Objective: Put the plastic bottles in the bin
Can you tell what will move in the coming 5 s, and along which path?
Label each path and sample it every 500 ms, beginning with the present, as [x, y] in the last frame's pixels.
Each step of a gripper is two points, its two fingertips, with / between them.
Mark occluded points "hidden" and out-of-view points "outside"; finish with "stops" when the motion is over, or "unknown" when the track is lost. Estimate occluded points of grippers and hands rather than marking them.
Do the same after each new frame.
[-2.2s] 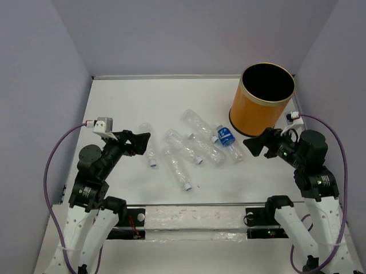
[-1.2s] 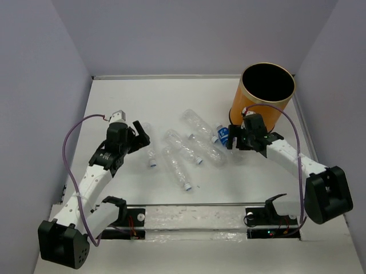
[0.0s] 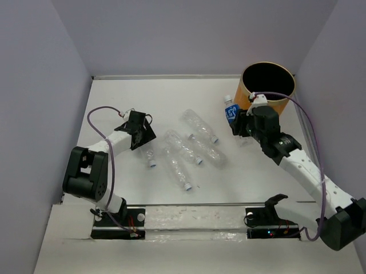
blue-labelled plastic bottle: [236, 121] [259, 74] [265, 81] hidden hidden hidden hidden hidden hidden hidden hidden
clear plastic bottle: [145, 146] [147, 138] [169, 110] [217, 73] [251, 59] [262, 74] [265, 86] [265, 87] [265, 87] hidden hidden
clear plastic bottle: [200, 126] [200, 126] [200, 126] [200, 126] [200, 126] [200, 126] [200, 126] [200, 126] [200, 126] [213, 99] [253, 63]
robot's left gripper: [140, 144]/[152, 137] [143, 139]/[152, 134] [157, 108]/[167, 104] [213, 63]/[225, 61] [251, 47]/[263, 46] [250, 56]/[270, 56] [186, 71]/[208, 69] [151, 160]/[168, 152] [157, 167]/[173, 159] [161, 165]/[177, 158] [165, 163]/[178, 156]
robot's right gripper: [232, 123]/[242, 122] [270, 57]/[283, 59] [263, 64]/[284, 69] [260, 112]/[260, 112] [250, 142]/[250, 142] [248, 144]/[248, 144] [229, 142]/[229, 142] [195, 123]/[208, 118] [188, 123]/[201, 116] [189, 117]/[197, 112] [234, 44]/[249, 40]

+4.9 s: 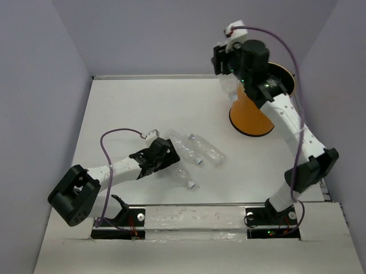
clear plastic bottle: [227, 72] [274, 79] [271, 87] [269, 87] [269, 87] hidden [269, 87] [269, 87] [269, 87] [269, 87] hidden
clear plastic bottle: [178, 170] [170, 167] [193, 120] [222, 70] [246, 78] [266, 88] [254, 87] stops
clear plastic bottle: [208, 150] [208, 150] [208, 150] [208, 150] [208, 150] [208, 150] [208, 150] [207, 148] [206, 146] [223, 108] [257, 75]
clear plastic bottle: [183, 147] [183, 147] [183, 147] [183, 147] [183, 147] [183, 147] [183, 147] [183, 146] [183, 146] [179, 146] [180, 119]
robot's left gripper: [164, 163]/[179, 157] [160, 160]/[171, 156] [168, 114]/[180, 109] [215, 50]/[228, 45] [238, 54]/[249, 49] [243, 57]/[263, 54] [168, 114]/[186, 109] [158, 147]/[172, 137] [170, 142]/[182, 134] [166, 140]/[176, 134] [163, 117]/[173, 112]
robot's right gripper: [215, 57]/[228, 52] [277, 60]/[293, 64] [279, 73]/[280, 73] [245, 138]/[245, 138] [237, 149]/[237, 149] [237, 151]/[237, 151] [221, 152]/[225, 151] [199, 140]/[214, 134] [199, 149]/[210, 143] [206, 121]/[214, 118] [272, 51]/[283, 53]

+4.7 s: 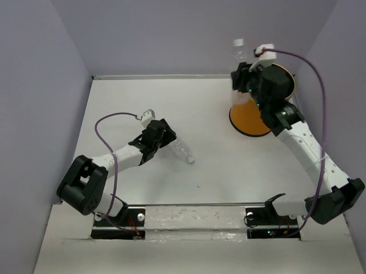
clear plastic bottle: [240, 73] [269, 76] [269, 80] [268, 82] [268, 82] [268, 82] [268, 82] [267, 84] [263, 90] [262, 92] [261, 93]
clear plastic bottle: [178, 145] [181, 102] [211, 120] [221, 131] [217, 133] [216, 132] [240, 90] [265, 63] [271, 79] [270, 89] [270, 92]
robot's left gripper: [164, 138]/[174, 132] [167, 102]/[178, 97] [208, 58]/[217, 55] [240, 53]/[247, 51] [172, 98]/[189, 96] [127, 119]/[147, 115] [123, 121]/[143, 117] stops
robot's right gripper: [234, 72]/[245, 71] [264, 68]/[284, 73] [282, 89]/[283, 89] [261, 123]/[266, 124] [209, 137]/[223, 133] [206, 138]/[217, 126] [201, 98]/[210, 92] [284, 45]/[297, 48] [271, 69]/[288, 75] [275, 61]/[295, 67] [272, 83]/[273, 84]

